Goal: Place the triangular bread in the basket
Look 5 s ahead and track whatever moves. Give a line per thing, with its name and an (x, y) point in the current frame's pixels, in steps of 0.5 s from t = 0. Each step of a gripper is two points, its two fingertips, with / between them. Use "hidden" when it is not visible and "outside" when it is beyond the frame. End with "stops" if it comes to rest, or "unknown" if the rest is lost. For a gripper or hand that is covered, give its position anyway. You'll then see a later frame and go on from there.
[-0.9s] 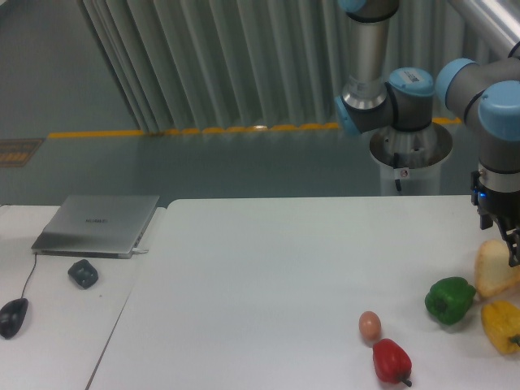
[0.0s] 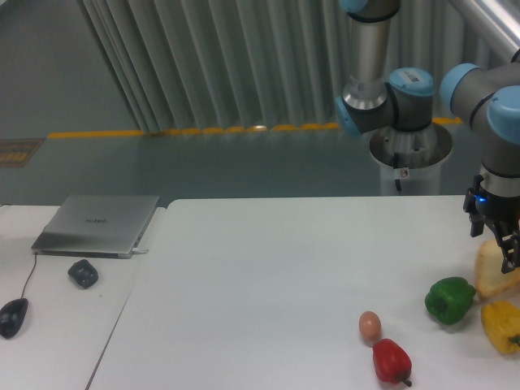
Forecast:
gripper: (507, 268)/(476, 235) (506, 272)/(471, 242) (504, 272)/(467, 244) (515, 269)/(478, 241) outside/(478, 251) outside/(480, 253) outside/(477, 256) (513, 286)/(472, 261) (511, 294)/(470, 268) (504, 293)/(473, 273) (497, 288)/(483, 279)

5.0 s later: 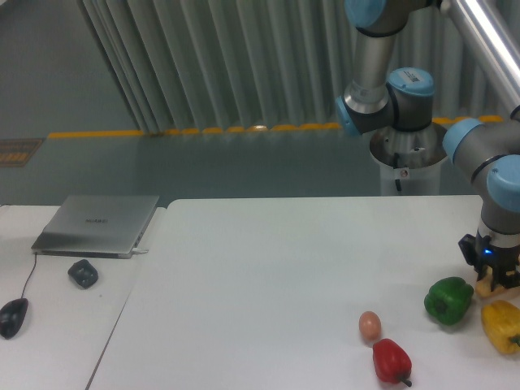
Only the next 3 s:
triangular bread: (498, 272) (508, 256) (518, 241) hidden hidden hidden hidden
gripper: (497, 288)/(483, 279) (507, 269)/(495, 262) outside/(518, 238) outside outside outside outside

